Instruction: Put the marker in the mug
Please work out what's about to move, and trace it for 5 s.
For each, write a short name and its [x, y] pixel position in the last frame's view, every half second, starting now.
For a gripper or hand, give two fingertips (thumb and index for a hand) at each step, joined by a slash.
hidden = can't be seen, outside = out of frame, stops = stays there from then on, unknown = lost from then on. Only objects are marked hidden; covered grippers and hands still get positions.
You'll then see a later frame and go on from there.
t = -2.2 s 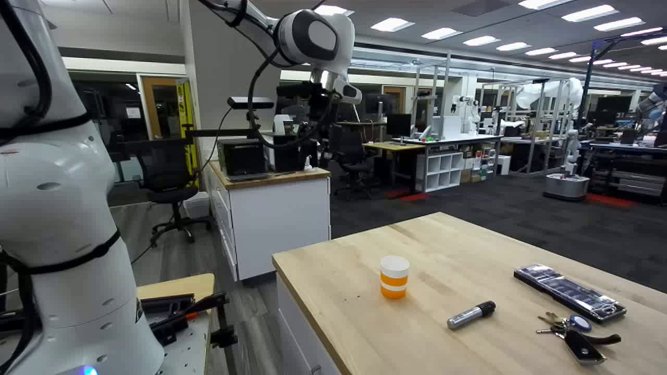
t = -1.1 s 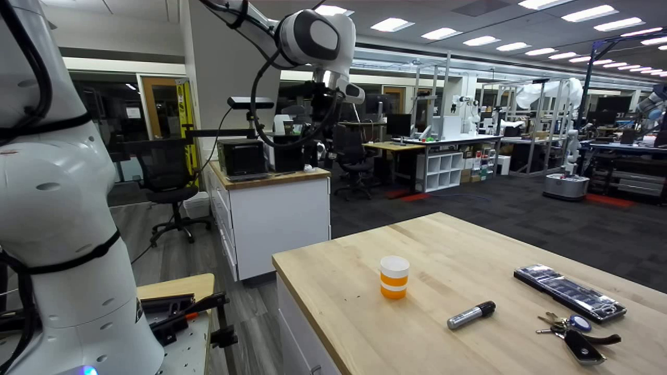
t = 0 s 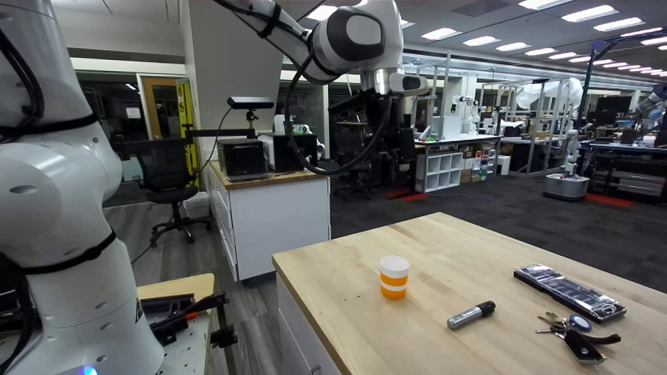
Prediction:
gripper: [402, 182]/[378, 179] [411, 192]/[387, 188] [418, 191]/[392, 187] [434, 201]/[405, 196] [449, 227]/[417, 219] [464, 250]/[430, 238] [480, 270]/[445, 255] [480, 272]/[445, 257] [477, 287]/[442, 270] [479, 305]/[444, 284] [472, 309]/[438, 289]

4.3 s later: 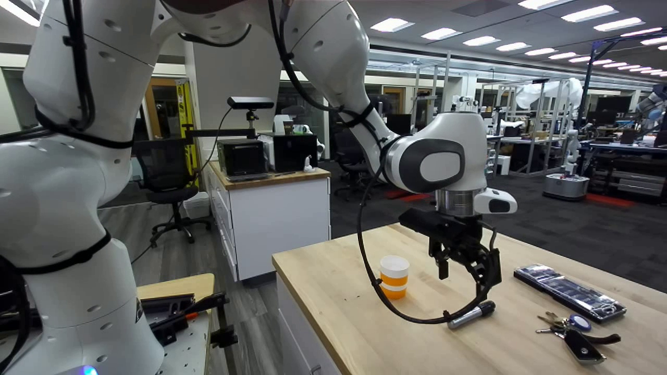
gray marker with black cap: [471, 315] [471, 315] [471, 315] [471, 315] [471, 315] [471, 315] [471, 315] [471, 311] [468, 286] [454, 262] [431, 245]
gripper: [480, 299]/[445, 279] [472, 309]/[439, 288] [477, 310]/[443, 290] [482, 319]/[448, 298] [481, 324]/[447, 303] [478, 328]/[445, 306] [471, 329]/[453, 316] [464, 323]/[456, 317] [463, 296]/[454, 290] [450, 271]/[441, 266] [427, 254]/[418, 249]

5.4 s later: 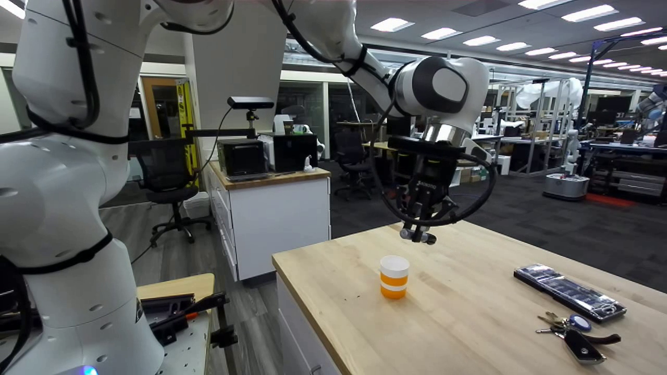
gray marker with black cap: [418, 236] [407, 222] [401, 228] [400, 234] [401, 239] [399, 243] [397, 244] [395, 247] [392, 250] [389, 254] [389, 256]
human hand: outside outside [1, 109]/[18, 122] [8, 111]/[25, 124] [12, 115]/[29, 128] [8, 120]/[23, 131] [4, 124]/[17, 134] outside outside outside outside
gripper: [416, 243]/[407, 238] [407, 226]/[397, 222] [403, 230]/[393, 226] [403, 239]/[393, 235] [405, 242]/[396, 237] [403, 246]/[394, 241] [401, 247]/[392, 242] [399, 249]/[390, 244] [397, 255]/[388, 250] [394, 258]/[386, 252] [393, 259]/[385, 254]

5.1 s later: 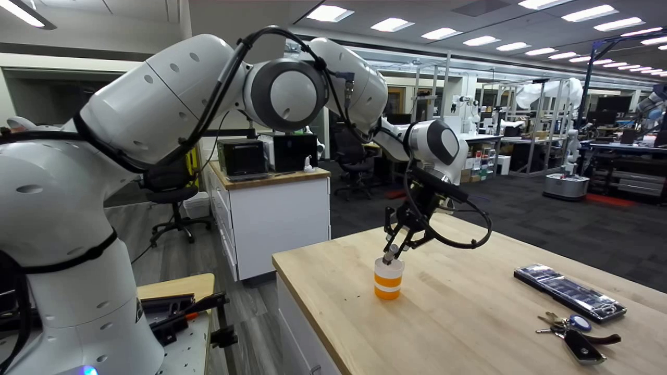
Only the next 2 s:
gray marker with black cap: [390, 256] [390, 263] [387, 272] stops
gripper: [395, 258]/[387, 253] [394, 262]/[386, 257] [409, 258]/[387, 245] [439, 233]/[403, 217] [465, 224]/[428, 214]

